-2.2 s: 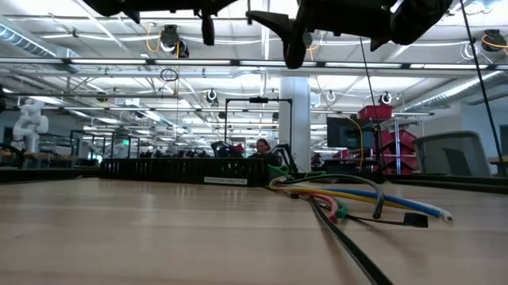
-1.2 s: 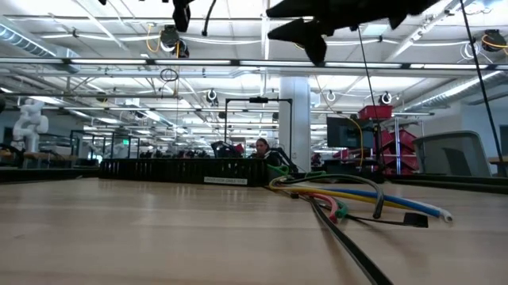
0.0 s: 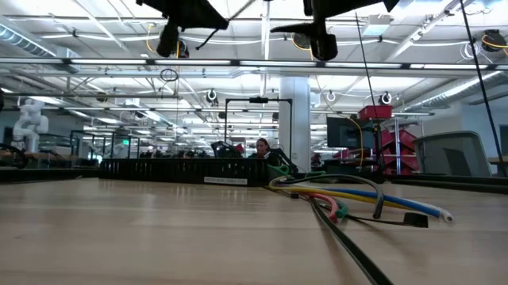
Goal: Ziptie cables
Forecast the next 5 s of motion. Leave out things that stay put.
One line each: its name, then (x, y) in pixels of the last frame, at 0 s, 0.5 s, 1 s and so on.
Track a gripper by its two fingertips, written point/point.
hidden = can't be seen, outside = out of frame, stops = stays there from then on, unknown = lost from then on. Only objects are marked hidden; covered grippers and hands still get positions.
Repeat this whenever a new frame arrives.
black zip tie: (228, 21) (236, 10) (238, 2) (240, 8) (242, 6) (247, 4) hidden hidden hidden (260, 62) (258, 53)
robot's left gripper: (229, 28)/(229, 28) (246, 19)/(246, 19) outside (250, 7)/(250, 7) (252, 4)/(252, 4) (254, 5)/(254, 5) (255, 3)/(255, 3) (256, 0)/(256, 0) outside outside (216, 18)/(222, 13)
robot's right gripper: (265, 4)/(271, 31) (250, 44)/(255, 65) (237, 16)/(238, 40) (234, 15)/(236, 36) (232, 6)/(233, 24) (232, 6)/(233, 19) (233, 11)/(233, 12) (233, 9)/(233, 9) (233, 7)/(233, 8) (243, 32)/(243, 32) (255, 15)/(255, 15)

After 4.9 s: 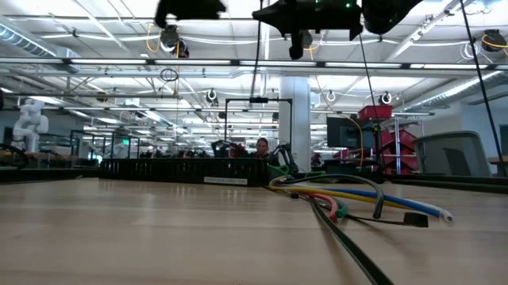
black zip tie: (257, 52) (260, 57) (257, 40) (255, 25) (254, 27) (254, 30) (254, 29) (254, 21) stops
robot's left gripper: (219, 17)/(225, 11) outside (249, 23)/(253, 5) (261, 22)/(263, 3) (261, 21)/(263, 2) (261, 21)/(261, 20) (261, 24)/(261, 24) (262, 19)/(262, 19) stops
robot's right gripper: (254, 16)/(254, 16) (253, 11)/(253, 11) outside outside outside outside outside stops

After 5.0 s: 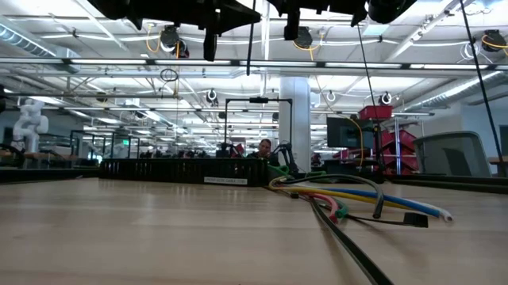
black zip tie: (253, 17) (254, 17) (260, 17) (261, 17) (260, 20) (258, 21) (256, 22) (256, 21) (256, 17) (260, 9) (263, 13)
robot's left gripper: (260, 18)/(260, 18) (260, 15)/(260, 15) (267, 18)/(267, 18) (268, 14)/(268, 14) (267, 20)/(267, 20) (263, 17)/(263, 17) (262, 23)/(262, 23) (262, 23)/(262, 23) (261, 16)/(264, 0) (224, 11)/outside (231, 18)/(222, 39)
robot's right gripper: outside outside outside outside outside outside outside outside outside outside (258, 18)/(258, 18)

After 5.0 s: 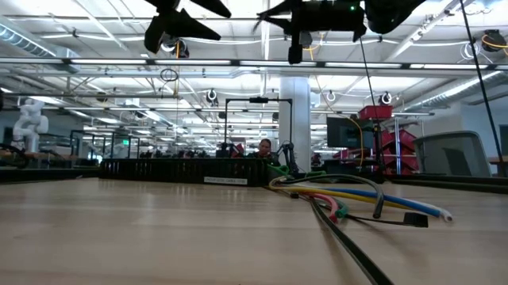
black zip tie: (263, 13) (257, 6) (251, 3) (250, 2) (251, 2) (252, 2) (249, 2) (251, 8) (259, 11) (256, 8) (246, 2)
robot's left gripper: (231, 18)/(222, 39) outside/(229, 21) outside/(243, 21) outside outside outside outside (261, 1)/(261, 1) outside outside outside
robot's right gripper: (258, 18)/(258, 18) (248, 29)/(248, 29) (245, 25)/(245, 25) (247, 25)/(247, 25) (246, 21)/(246, 21) (246, 18)/(246, 18) (246, 18)/(246, 18) (244, 20)/(244, 20) outside outside outside

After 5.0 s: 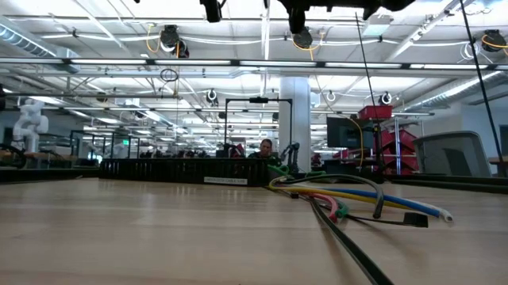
robot's right gripper: outside outside outside outside outside outside outside outside outside outside (245, 0)/(245, 0)

